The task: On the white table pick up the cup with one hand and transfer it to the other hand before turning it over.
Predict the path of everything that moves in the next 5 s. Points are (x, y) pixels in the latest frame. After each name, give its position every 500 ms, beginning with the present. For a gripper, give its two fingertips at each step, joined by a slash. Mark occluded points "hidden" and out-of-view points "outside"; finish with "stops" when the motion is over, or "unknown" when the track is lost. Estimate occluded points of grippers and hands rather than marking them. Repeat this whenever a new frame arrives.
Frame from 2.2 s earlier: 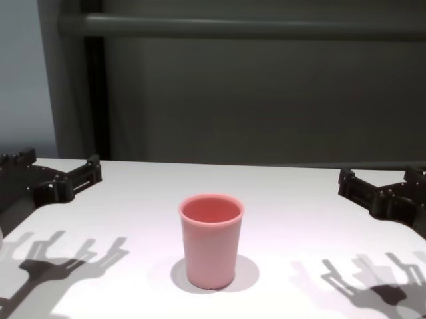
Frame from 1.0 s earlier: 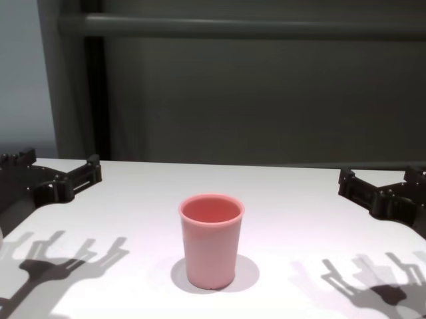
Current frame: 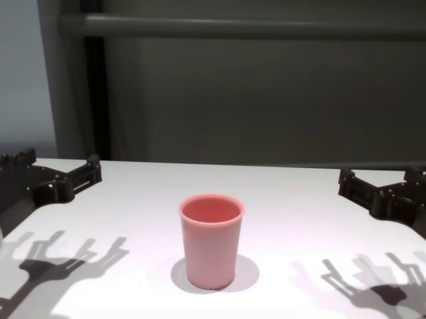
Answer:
robot's left gripper: (33, 146)/(93, 154) (33, 146)/(93, 154) (33, 146)/(93, 154) (33, 146)/(93, 154) (32, 138)/(92, 149) (35, 103)/(92, 126) (66, 61)/(112, 104) (100, 37)/(127, 97) (136, 40)/(143, 108) (172, 68)/(159, 139) (202, 104)/(170, 172)

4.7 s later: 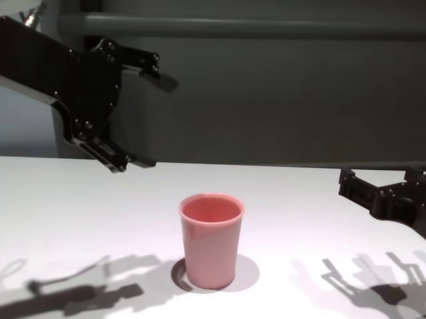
pink plastic cup: (211, 241) (211, 241) (211, 241) (211, 241) (211, 241) (211, 241) (211, 241) (211, 241) (217, 243) (225, 241) (228, 238)
robot's left gripper: (184, 82)/(163, 153) (212, 118)/(173, 184) (224, 152)/(172, 208) (223, 178)/(166, 225) (225, 200)/(167, 244) (229, 217)/(170, 258) (231, 222)/(173, 261) (229, 231)/(182, 260) (222, 237)/(196, 254) (215, 239)/(205, 244) (213, 238)/(208, 241)

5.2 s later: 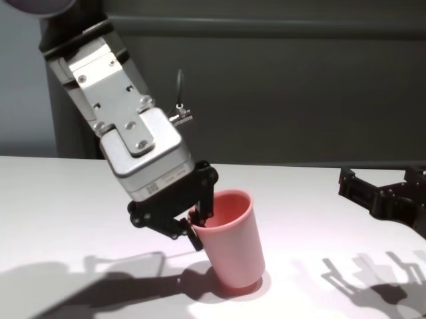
pink plastic cup: (228, 238) (227, 227) (209, 193) (206, 128) (204, 63) (237, 30) (278, 24) (316, 28) (331, 46) (332, 50) (327, 45)
robot's left gripper: (213, 237)/(208, 240) (209, 226)/(205, 230) (202, 194)/(199, 199) (202, 135)/(201, 140) (204, 69)/(205, 72) (237, 32)/(239, 34) (285, 15)/(287, 17) (317, 31)/(319, 33) (329, 51)/(332, 53) (331, 56)/(333, 58) (324, 51)/(326, 53)

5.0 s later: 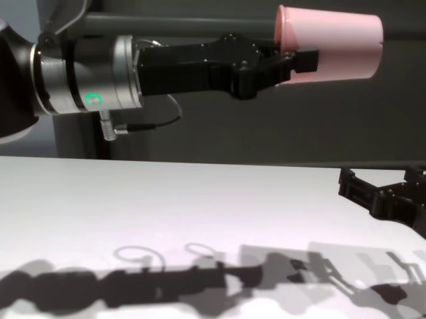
robot's right gripper: (348, 169)/(410, 170) (348, 169)/(410, 170) (348, 169)/(410, 170) (348, 169)/(410, 170) (351, 169)/(413, 172) (373, 172)/outside (404, 171)/outside (425, 153)/outside outside outside outside

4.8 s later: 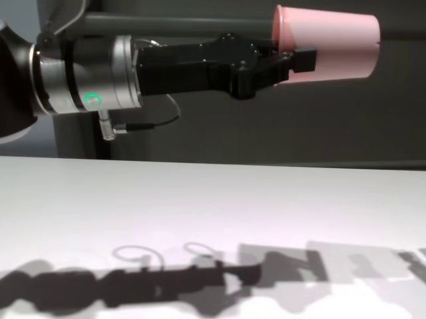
robot's right gripper: outside outside outside outside/(423, 111) outside/(418, 112) outside/(404, 104) (414, 18)/(379, 89) (395, 4)/(361, 77) outside/(352, 71) outside/(342, 70) outside/(337, 72)

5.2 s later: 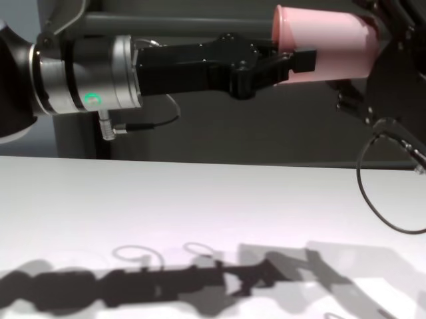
robot's left gripper: (322, 50)/(324, 52) (322, 50)/(324, 52) (322, 50)/(324, 52) (322, 50)/(324, 52) (322, 50)/(324, 52) (323, 47)/(331, 55) (321, 41)/(339, 61) (316, 38)/(342, 66) (311, 37)/(337, 66) (275, 37)/(299, 66) (210, 37)/(237, 65)
robot's right gripper: outside/(337, 73) outside/(337, 74) (365, 3)/(338, 70) (362, 9)/(339, 66) stops

